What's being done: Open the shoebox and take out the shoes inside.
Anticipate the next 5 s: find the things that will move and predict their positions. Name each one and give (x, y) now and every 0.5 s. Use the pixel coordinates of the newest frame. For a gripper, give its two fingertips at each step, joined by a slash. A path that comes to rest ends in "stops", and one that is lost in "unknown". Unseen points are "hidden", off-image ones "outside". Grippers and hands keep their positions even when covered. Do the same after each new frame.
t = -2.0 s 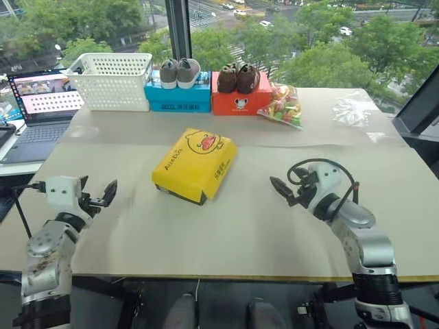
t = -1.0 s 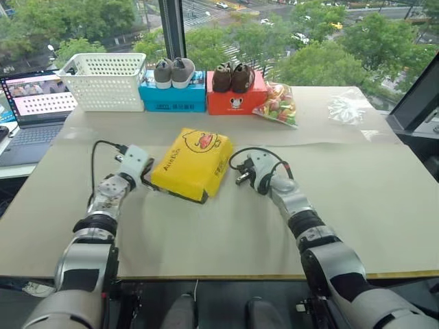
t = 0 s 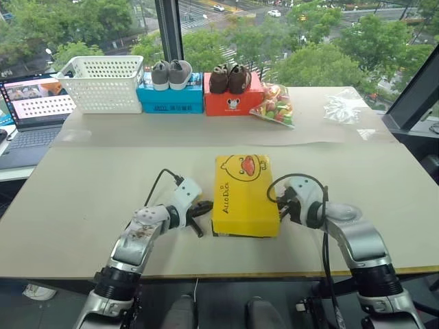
yellow and black shoebox: (245, 196) (246, 192) (227, 192) (210, 199) (197, 202) (196, 202) (196, 201) (207, 195) (207, 196) stops
green shoe: hidden hidden hidden hidden (208, 192) (207, 193) (208, 191) (215, 187) stops
green shoe: hidden hidden hidden hidden (234, 195) (233, 195) (232, 191) (242, 185) (241, 188) (242, 188) (244, 187)
left gripper: (213, 204)/(202, 236) (169, 180)/(167, 200) (128, 149)/(137, 178) (110, 132)/(119, 167) (108, 123)/(118, 160) (113, 129)/(123, 164) (112, 135)/(121, 171) (107, 138)/(118, 174) (109, 137)/(120, 174) (108, 143)/(119, 178) (112, 144)/(124, 179)
right gripper: (278, 219)/(274, 200) (282, 203)/(276, 184) (253, 181)/(251, 166) (210, 165)/(214, 153) (193, 175)/(205, 161) (204, 188)/(217, 176) (201, 188)/(213, 175) (212, 182)/(224, 169) (216, 184)/(226, 168) (211, 188)/(223, 174) (219, 188)/(228, 173)

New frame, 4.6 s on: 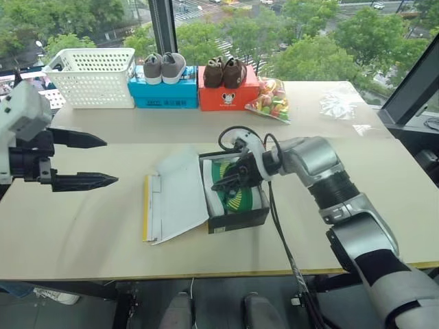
yellow and black shoebox: (208, 196) (211, 195) (205, 200) (198, 210) (192, 216) (156, 118) (168, 129) (199, 151) (206, 161) (205, 159) (199, 158)
green shoe: (217, 187) (219, 186) (213, 191) (207, 196) (202, 199) (184, 134) (181, 147) (194, 134) (209, 114) (273, 133) (285, 160)
green shoe: (242, 188) (245, 186) (241, 191) (235, 195) (233, 197) (208, 151) (199, 164) (210, 165) (216, 170) (215, 170) (209, 169)
left gripper: (108, 144)/(119, 179) (113, 145)/(125, 179) (113, 148)/(126, 182) (114, 145)/(126, 179) (115, 142)/(128, 176) (117, 139)/(130, 173) (119, 141)/(131, 173) (122, 141)/(133, 174) (125, 143)/(136, 175) (134, 141)/(143, 173) (137, 142)/(145, 173)
right gripper: (211, 188)/(222, 175) (221, 188)/(230, 172) (208, 186)/(215, 178) (205, 181)/(209, 176) (206, 174)/(209, 170) (200, 117)/(202, 112) (199, 147)/(201, 143) (202, 125)/(204, 122) (222, 86)/(225, 81) (290, 129)/(292, 125) (296, 145)/(298, 141)

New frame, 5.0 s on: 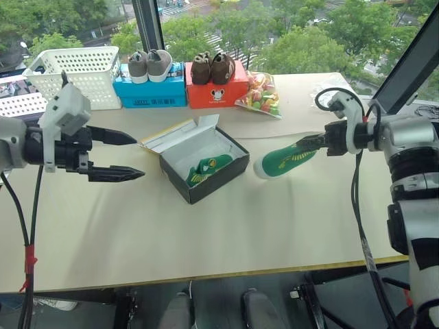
yellow and black shoebox: (199, 158) (199, 158) (199, 158) (199, 158) (198, 158) (197, 157) (211, 147) (206, 147) (209, 146) (212, 146) (216, 145)
green shoe: (209, 169) (209, 169) (209, 169) (209, 169) (207, 169) (205, 169) (210, 149) (202, 145) (221, 85) (250, 119) (280, 152)
left gripper: (137, 142)/(145, 173) (139, 144)/(147, 176) (132, 145)/(141, 176) (115, 149)/(128, 182) (113, 148)/(126, 180) (113, 148)/(126, 180) (111, 147)/(126, 179) (113, 147)/(126, 179) (118, 146)/(131, 178) (125, 148)/(135, 179) (132, 150)/(140, 181)
right gripper: (296, 145)/(298, 141) (297, 122)/(317, 114) (226, 178)/(220, 151) (185, 170)/(191, 144) (189, 177)/(195, 156) (188, 171)/(193, 161) (204, 151)/(201, 144) (194, 127)/(193, 123) (217, 53)/(219, 47) (252, 92)/(254, 87) (287, 131)/(290, 127)

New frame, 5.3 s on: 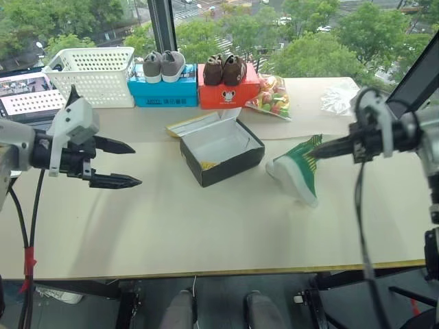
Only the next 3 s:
green shoe: (298, 173) (314, 174) (316, 189) (302, 201) (305, 203) (304, 204) (309, 208)
left gripper: (136, 151)/(143, 182) (137, 154)/(144, 184) (137, 156)/(145, 185) (132, 163)/(142, 192) (120, 174)/(143, 184) (125, 205)/(153, 207) (119, 219)/(150, 221)
right gripper: (308, 155)/(311, 151) (316, 162)/(319, 158) (304, 186)/(306, 181) (287, 196)/(292, 177) (266, 202)/(270, 187) (310, 216)/(317, 213) (310, 218)/(331, 220)

